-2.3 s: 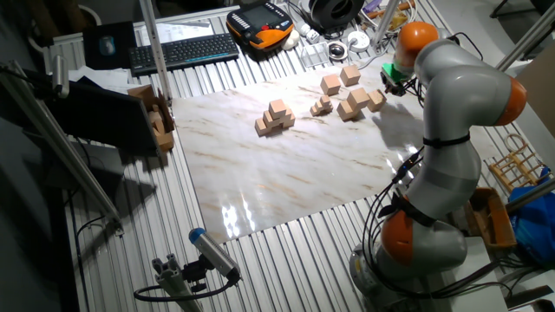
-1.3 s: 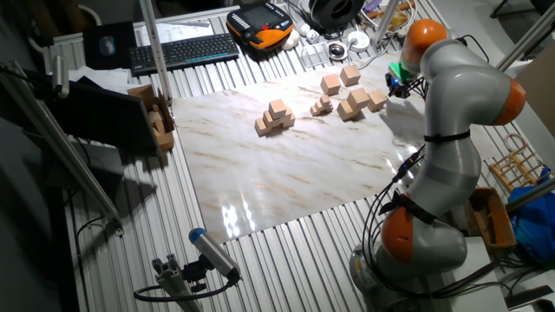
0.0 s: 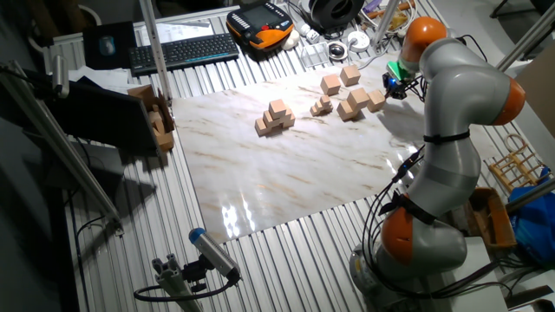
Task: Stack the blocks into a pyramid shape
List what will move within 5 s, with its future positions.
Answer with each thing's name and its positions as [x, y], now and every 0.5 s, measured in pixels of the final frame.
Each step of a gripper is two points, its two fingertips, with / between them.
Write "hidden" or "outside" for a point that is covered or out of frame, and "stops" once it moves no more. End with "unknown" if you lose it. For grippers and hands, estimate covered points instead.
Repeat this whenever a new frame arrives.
gripper: [385, 97]/[385, 97] [385, 98]/[385, 98] [385, 98]/[385, 98] [385, 99]/[385, 99] [385, 99]/[385, 99] [385, 98]/[385, 98] [384, 91]/[384, 91] [373, 85]/[373, 85] [369, 84]/[369, 84] stops

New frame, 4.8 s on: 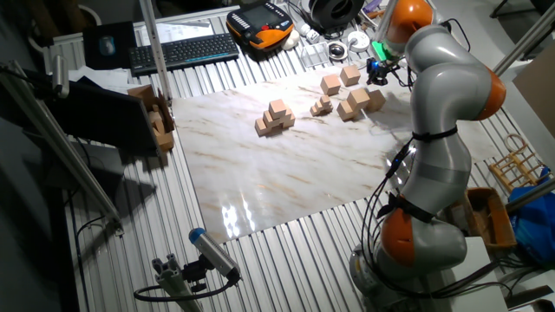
gripper: [367, 84]/[367, 84] [367, 84]/[367, 84] [366, 82]/[367, 84] [360, 73]/[364, 82] [356, 66]/[363, 82] [353, 64]/[361, 81] [350, 63]/[358, 80] [350, 64]/[358, 80] [350, 66]/[356, 79] [350, 62]/[357, 80] [348, 62]/[355, 79]

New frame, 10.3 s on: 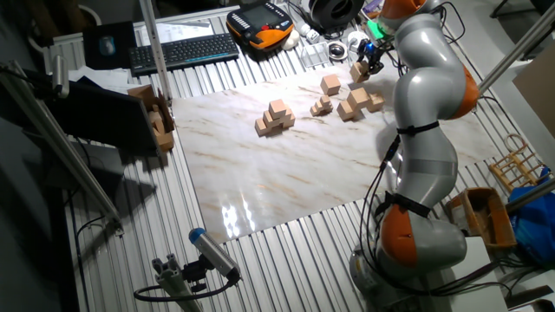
wooden cube: [360, 71] [360, 71] [360, 71] [361, 72] [365, 74] [369, 77] [372, 81] [374, 85] [374, 87] stops
gripper: [357, 65]/[363, 76] [357, 65]/[363, 76] [358, 64]/[363, 76] [358, 65]/[363, 77] [364, 67]/[370, 79] [368, 71]/[374, 82] [370, 76]/[376, 87] [371, 79]/[377, 90] [371, 82]/[378, 93] stops

